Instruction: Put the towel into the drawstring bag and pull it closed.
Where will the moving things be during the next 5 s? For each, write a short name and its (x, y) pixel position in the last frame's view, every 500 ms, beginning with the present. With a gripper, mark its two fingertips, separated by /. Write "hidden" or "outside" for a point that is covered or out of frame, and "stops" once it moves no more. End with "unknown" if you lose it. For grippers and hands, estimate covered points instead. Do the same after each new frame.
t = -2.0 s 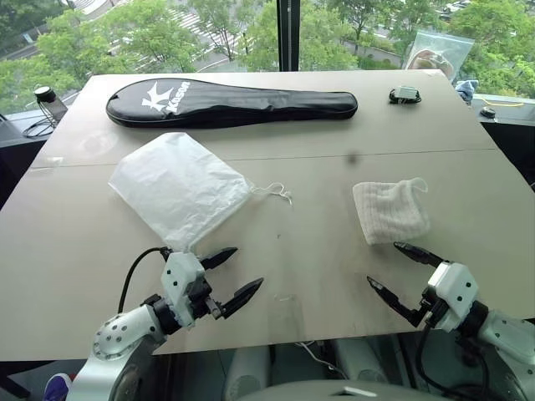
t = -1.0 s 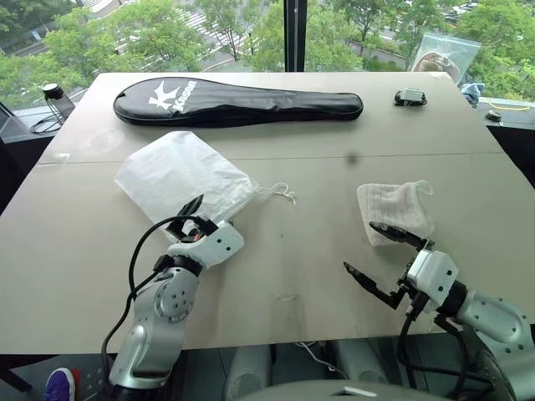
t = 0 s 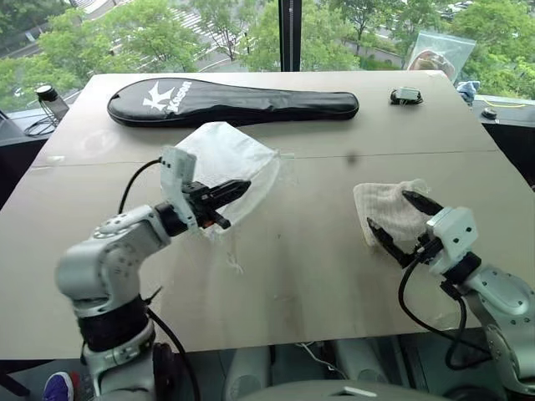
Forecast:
white drawstring bag: (224, 173) (229, 181) (237, 180) (244, 176) (251, 173) (251, 171) (248, 168) (234, 152) (224, 125) (227, 132) (226, 162)
cream towel: (392, 211) (392, 211) (369, 212) (350, 212) (322, 214) (316, 229) (311, 221) (303, 212) (294, 199) (290, 189) (286, 190)
left gripper: (250, 181)/(250, 185) (259, 190)/(259, 194) (274, 182)/(274, 185) (283, 178)/(283, 181) (292, 176)/(292, 179) (289, 177)/(289, 179) (285, 178)/(285, 180) (286, 178)/(286, 180) (288, 174)/(288, 177) (294, 174)/(294, 176) (307, 179)/(307, 182)
right gripper: (402, 191)/(367, 218) (430, 190)/(395, 205) (380, 209)/(368, 214) (352, 213)/(348, 216) (322, 216)/(321, 220) (319, 231)/(319, 235) (311, 222)/(310, 225) (300, 212)/(299, 215) (289, 200)/(288, 203) (294, 184)/(293, 188) (299, 185)/(296, 190)

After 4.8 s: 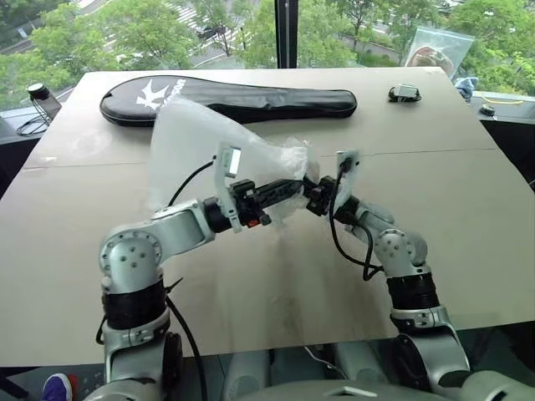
white drawstring bag: (217, 157) (240, 169) (253, 177) (250, 175) (243, 176) (238, 176) (242, 176) (262, 176) (268, 178) (274, 178) (279, 184)
cream towel: (286, 184) (286, 200) (294, 201) (286, 198) (268, 200) (257, 201) (262, 199) (276, 198) (279, 202) (287, 208) (294, 215)
left gripper: (303, 181)/(303, 184) (312, 176)/(312, 180) (299, 187)/(299, 190) (282, 184)/(282, 187) (258, 190)/(258, 193) (244, 195)/(244, 198) (250, 188)/(250, 192) (271, 173)/(271, 176) (281, 177)/(281, 180) (291, 187)/(293, 190) (299, 191)/(301, 195)
right gripper: (301, 177)/(298, 182) (295, 197)/(294, 202) (296, 200)/(289, 208) (327, 178)/(306, 201) (318, 175)/(298, 203) (301, 181)/(291, 201) (304, 186)/(302, 190) (329, 181)/(327, 186) (348, 200)/(345, 205) (344, 206)/(334, 216) (344, 202)/(330, 216)

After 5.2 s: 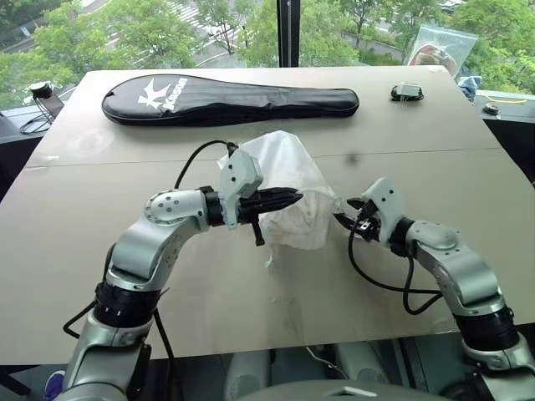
white drawstring bag: (280, 187) (283, 188) (283, 187) (281, 185) (283, 180) (286, 180) (288, 180) (257, 155) (292, 158) stops
cream towel: (296, 217) (297, 216) (297, 216) (295, 214) (298, 207) (304, 206) (304, 206) (267, 174) (315, 180) stops
left gripper: (301, 192)/(303, 195) (302, 185)/(305, 190) (300, 185)/(303, 189) (297, 185)/(299, 189) (284, 165)/(294, 182) (258, 240)/(273, 259) (278, 227)/(280, 230) (240, 196)/(242, 199) (227, 202)/(240, 217) (252, 208)/(260, 218) (275, 206)/(277, 211)
right gripper: (346, 200)/(333, 214) (354, 200)/(339, 213) (352, 198)/(341, 209) (344, 193)/(339, 200) (360, 184)/(356, 189) (349, 187)/(346, 191) (351, 187)/(348, 191) (364, 127)/(361, 131) (359, 129)/(355, 134) (355, 135)/(351, 139) (354, 136)/(350, 140)

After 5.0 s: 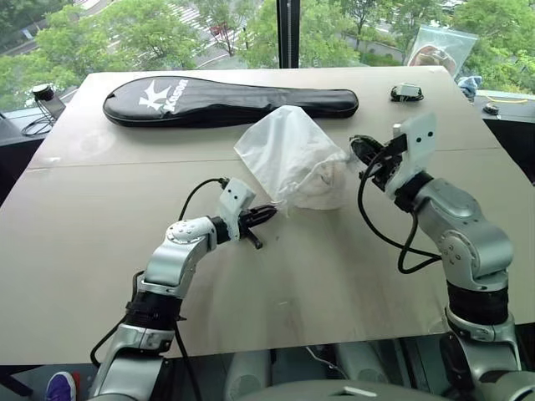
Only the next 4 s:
white drawstring bag: (293, 158) (276, 136) (257, 109) (293, 113) (293, 123) (295, 125) (297, 127) (288, 179) (287, 193)
cream towel: (315, 180) (294, 121) (273, 48) (292, 99) (295, 172) hidden hidden hidden hidden
left gripper: (275, 206)/(277, 211) (219, 119)/(223, 122) (156, 14)/(163, 18) (183, 45)/(188, 48) (167, 51)/(172, 54) (173, 90)/(178, 93) (179, 129)/(183, 133) (213, 184)/(216, 188) (193, 213)/(215, 225)
right gripper: (354, 136)/(350, 140) (396, 76)/(389, 82) (445, 5)/(434, 12) (436, 31)/(431, 35) (426, 70)/(422, 74) (420, 108)/(416, 112) (413, 145)/(409, 150) (381, 192)/(377, 196) (403, 213)/(380, 232)

